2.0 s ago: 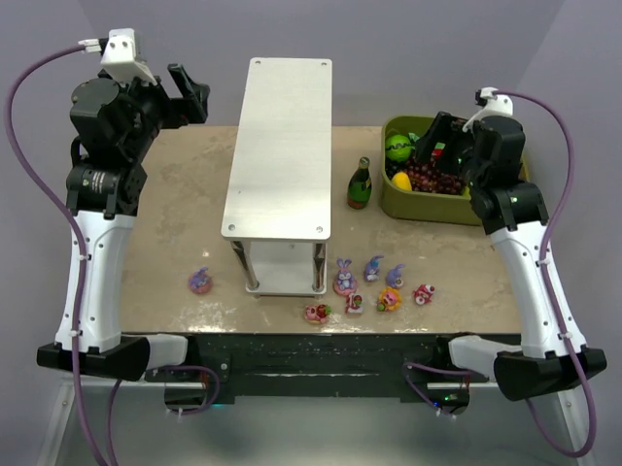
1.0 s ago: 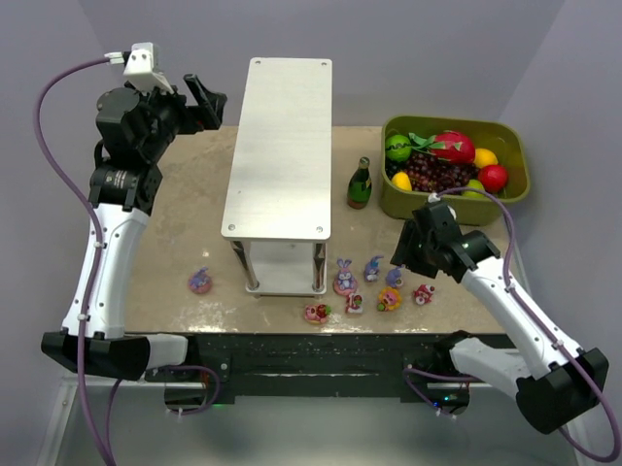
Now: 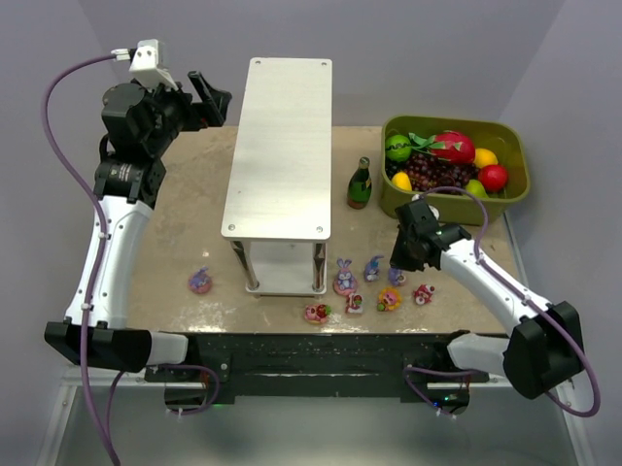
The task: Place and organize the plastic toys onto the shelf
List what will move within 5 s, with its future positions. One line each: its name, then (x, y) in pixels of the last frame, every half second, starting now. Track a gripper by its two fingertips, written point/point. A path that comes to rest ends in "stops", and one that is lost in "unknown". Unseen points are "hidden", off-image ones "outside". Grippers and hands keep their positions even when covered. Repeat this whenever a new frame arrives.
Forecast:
purple bunny with cake: (397, 276) (389, 188) (377, 122) (341, 139) (308, 169) (308, 172) (305, 171) (302, 170) (302, 169) (303, 169) (307, 178)
robot's left gripper: (192, 95)/(229, 93) (193, 99)/(229, 97) (193, 105)/(230, 103) (199, 113)/(234, 111) (206, 118)/(239, 117) (213, 122)/(244, 125) (276, 149)/(286, 166) (291, 156)/(297, 185) (302, 156)/(305, 176) (304, 159)/(306, 172) (308, 166)/(307, 177)
robot's right gripper: (395, 265)/(395, 265) (390, 181)/(390, 181) (381, 108)/(381, 108) (354, 127)/(354, 127) (319, 162)/(320, 161) (319, 165)/(319, 165) (315, 162)/(316, 162) (313, 162)/(315, 161) (312, 161)/(313, 161) (300, 167)/(319, 164) (306, 140)/(328, 120)

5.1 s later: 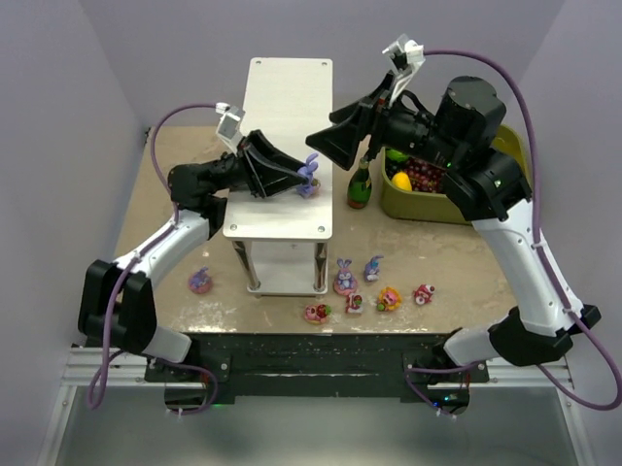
purple bunny with cake: (308, 180) (307, 182) (303, 182) (299, 180) (296, 180) (295, 179) (295, 178) (298, 167) (304, 147) (309, 125) (314, 102)
robot's left gripper: (310, 169)/(308, 177) (309, 171)/(307, 179) (305, 170)/(306, 182) (302, 171)/(303, 182) (297, 162)/(297, 192) (264, 145)/(279, 171) (253, 133)/(272, 163) (251, 127)/(271, 159) (247, 121)/(270, 147) stops
robot's right gripper: (308, 137)/(329, 115) (304, 145)/(326, 124) (305, 147)/(329, 128) (306, 151)/(330, 133) (298, 167)/(319, 146) (299, 180)/(317, 152) (287, 193)/(300, 161) (289, 184)/(296, 168) (304, 148)/(316, 133) (306, 119)/(315, 105) (296, 111)/(303, 98)

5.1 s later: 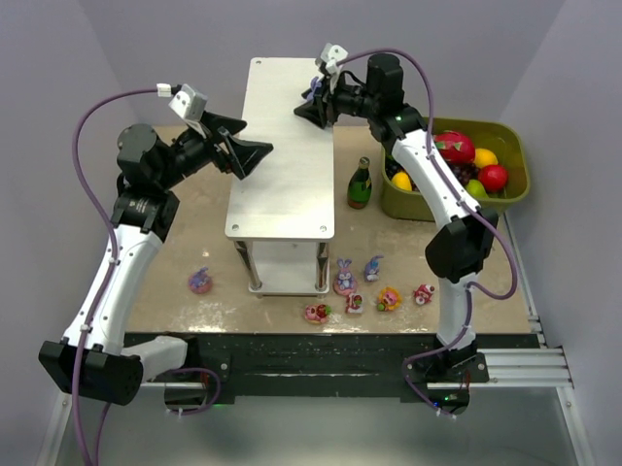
purple bunny with cake: (315, 97) (324, 92) (327, 89) (322, 89) stops
robot's right gripper: (295, 111)/(302, 98) (308, 109)/(311, 96) (305, 106)/(307, 94) (297, 109)/(302, 92) (294, 111)/(305, 84) (299, 105)/(316, 76) (310, 89)/(334, 61) (356, 105)/(389, 96) (371, 236)/(399, 237) (362, 268)/(384, 267) (360, 261)/(378, 261)

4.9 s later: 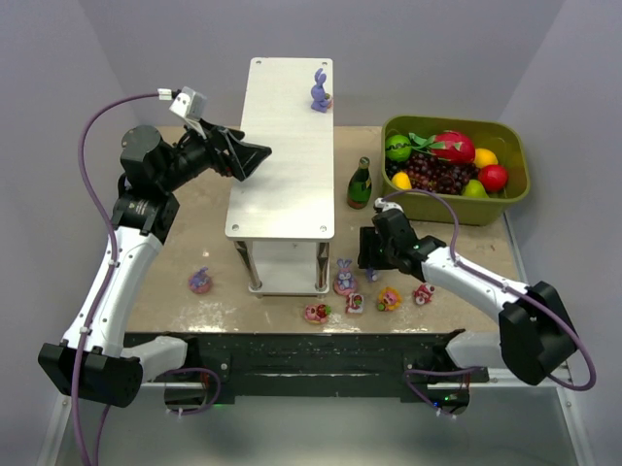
small purple bunny with blue bow: (372, 269) (371, 273) (373, 231) (372, 169) (332, 166) (310, 187) (312, 187) (312, 187) (312, 187) hidden hidden
robot's left gripper: (244, 133)/(269, 148) (244, 133)/(269, 148) (241, 135)/(268, 148) (234, 137)/(263, 146) (234, 138)/(263, 146) (233, 142)/(262, 148) stops
robot's right gripper: (359, 261)/(378, 261) (367, 261)/(373, 261) (371, 214)/(373, 214) (376, 148)/(379, 148) (328, 143)/(331, 142) (299, 169)/(302, 167) (291, 173)/(311, 159) (296, 176)/(333, 152) (289, 194)/(322, 169) (298, 188)/(317, 175) (305, 168)/(321, 160)

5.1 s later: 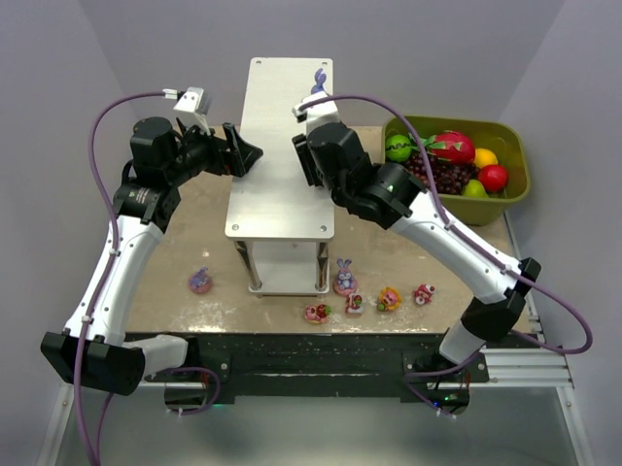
purple bunny on pink donut: (344, 279) (344, 279) (344, 279) (344, 279) (344, 279) (344, 279) (344, 279) (344, 279) (344, 279) (345, 279) (351, 251)
robot's right gripper: (311, 158)/(328, 150) (313, 130)/(328, 122) (308, 126)/(323, 117) (305, 129)/(328, 115) (300, 125)/(335, 104) (303, 119)/(342, 96) (357, 145)/(402, 137) (348, 250)/(379, 245) (335, 265)/(357, 260) (336, 273)/(351, 269) (342, 265)/(354, 263)

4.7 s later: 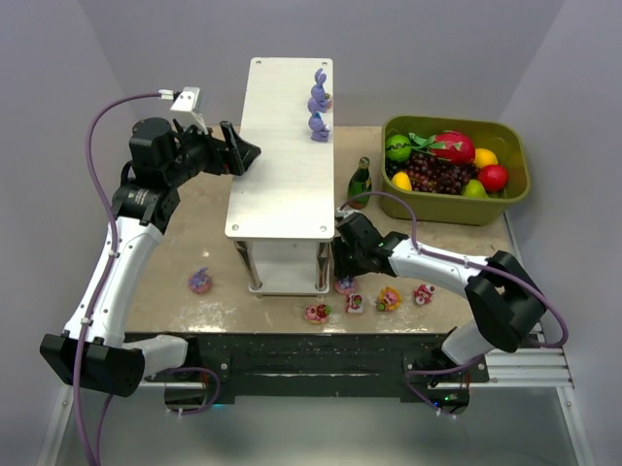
purple bunny on pink donut: (345, 279) (355, 237) (372, 141) (323, 179) (317, 182) (316, 183) (316, 183) hidden hidden hidden (320, 166)
robot's right gripper: (337, 273)/(349, 270) (347, 238)/(359, 236) (370, 130)/(386, 129) (321, 163)/(332, 152) (299, 183)/(308, 167) (304, 172)/(328, 140) (287, 189)/(319, 175) (292, 183)/(321, 176) (298, 179)/(322, 172) (328, 166)/(345, 157) (308, 165)/(321, 154)

